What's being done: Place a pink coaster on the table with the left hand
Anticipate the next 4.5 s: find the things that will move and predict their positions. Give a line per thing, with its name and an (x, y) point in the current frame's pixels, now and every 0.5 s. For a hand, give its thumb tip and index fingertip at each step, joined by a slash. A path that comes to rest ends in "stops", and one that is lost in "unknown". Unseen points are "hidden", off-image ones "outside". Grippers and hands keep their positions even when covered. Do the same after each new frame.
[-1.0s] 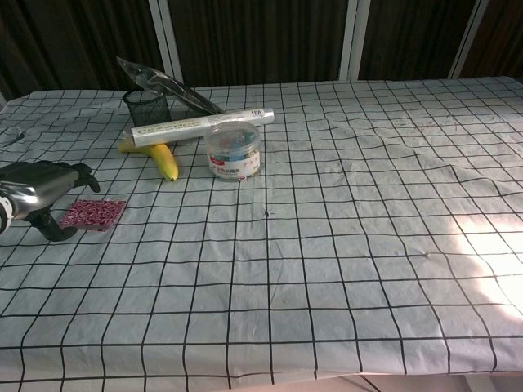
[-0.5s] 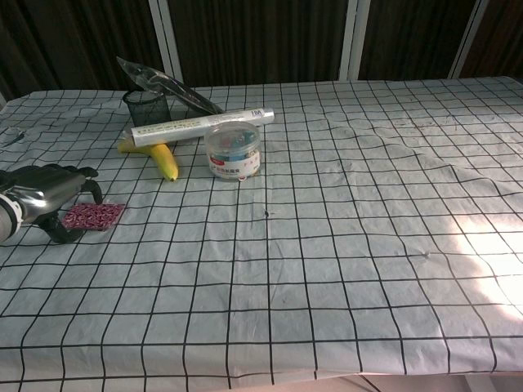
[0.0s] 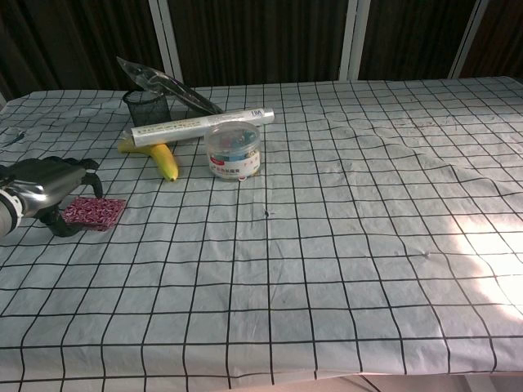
pink patterned coaster: (92, 211) (59, 221) (34, 255) (29, 262) (29, 262) (29, 262) (29, 262) (29, 262) (29, 262) hidden
pink patterned coaster: (92, 216) (92, 216) (92, 216) (92, 216) (92, 216) (92, 216) (92, 216) (92, 216) (97, 208) (125, 246)
left robot hand: (80, 226)/(100, 197) (45, 238)/(71, 206) (11, 272)/(13, 226) (25, 249)/(53, 192) (68, 234)/(96, 182) (72, 233)/(97, 191) (76, 233)/(98, 199) (78, 232)/(97, 202) (83, 223)/(103, 193) (107, 262)/(133, 228)

